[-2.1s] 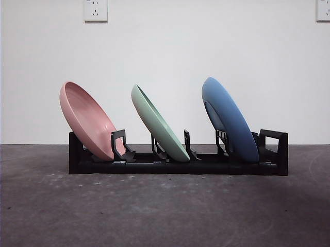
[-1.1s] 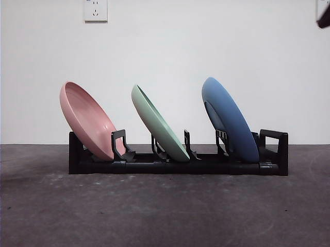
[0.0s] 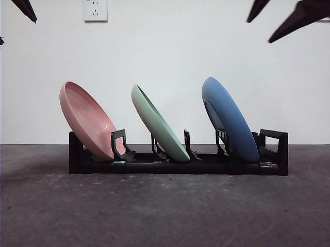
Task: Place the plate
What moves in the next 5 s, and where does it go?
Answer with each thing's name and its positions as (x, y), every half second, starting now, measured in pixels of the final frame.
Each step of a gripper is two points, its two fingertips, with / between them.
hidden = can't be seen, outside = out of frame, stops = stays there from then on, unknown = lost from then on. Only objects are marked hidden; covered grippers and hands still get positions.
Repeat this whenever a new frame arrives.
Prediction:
blue plate: (230, 120) (230, 120) (229, 105) (224, 63) (232, 9) (255, 20) (248, 62) (217, 114) (188, 169) (163, 190) (159, 198)
right gripper: (247, 22)/(269, 42) (210, 60)/(228, 68) (200, 71)/(210, 70) (198, 30)/(204, 29) outside outside (217, 44)/(224, 38) (184, 109)/(192, 101) (152, 180)/(159, 169) (138, 217)/(146, 199) (126, 193)/(146, 168)

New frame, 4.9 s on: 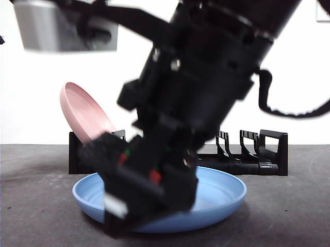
pink plate: (92, 121) (92, 121) (92, 121) (92, 121) (92, 121) (92, 121) (90, 115) (82, 93) (81, 57) (90, 21) (102, 37)
left gripper: (5, 43)/(37, 22) (5, 43)/(36, 22) (8, 41)/(38, 21) (18, 36)/(49, 16) (42, 52)/(72, 46) (58, 79)/(81, 81) (64, 84)/(74, 87) (60, 61)/(64, 64) (56, 28)/(58, 30) outside outside
right gripper: (114, 237)/(133, 205) (168, 27)/(193, 27) outside (293, 4)/(319, 7) (294, 5)/(320, 8) (294, 6)/(321, 8) (295, 6)/(321, 8) (295, 6)/(321, 8) (295, 6)/(321, 8) (296, 6)/(323, 9) (299, 7)/(325, 9)

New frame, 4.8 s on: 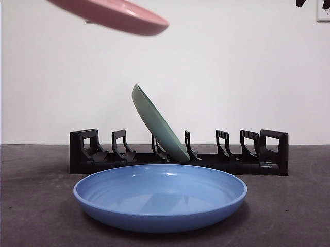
pink plate: (102, 8) (101, 72) (102, 134) (144, 165) (155, 187) (159, 189) stops
left gripper: outside outside (23, 128)/(33, 123) (66, 162)/(74, 158) (73, 184)/(86, 179) (63, 147)/(89, 138) (16, 57)/(31, 46) outside outside outside outside
right gripper: (299, 7)/(325, 9) (299, 7)/(325, 9) (299, 7)/(325, 9) (298, 7)/(324, 9) (298, 7)/(324, 9) (294, 6)/(320, 9) (262, 3)/(286, 12) (173, 25)/(193, 45) (136, 46)/(155, 66) (124, 65)/(143, 82) (123, 82)/(142, 93)

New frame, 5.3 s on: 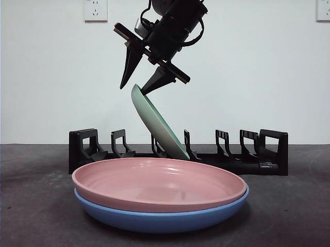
green plate: (159, 123) (153, 99) (164, 66) (156, 27) (163, 8) (201, 27) (217, 31) (191, 62) (180, 127) (155, 177) (150, 179)
right gripper: (121, 89)/(139, 95) (126, 66)/(135, 66) (137, 40)/(142, 38) outside outside (170, 2)/(176, 0) (186, 16)/(192, 9) (163, 57)/(170, 47) (153, 137)/(159, 125) (129, 194)/(135, 179) (119, 202)/(128, 181)

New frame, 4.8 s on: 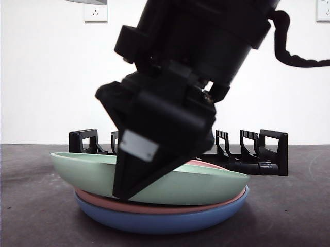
green plate: (150, 179) (151, 179) (155, 180) (160, 182) stops
left gripper: outside outside outside outside outside outside (10, 2)/(28, 0) (17, 6)/(21, 5) (16, 7)/(21, 6) outside outside
right gripper: (120, 200)/(128, 184) (118, 206)/(127, 177) (117, 210)/(128, 174) (109, 188)/(122, 158) (131, 104)/(150, 87) (222, 25)/(241, 19) (280, 27)/(295, 24) (288, 25)/(291, 24) stops

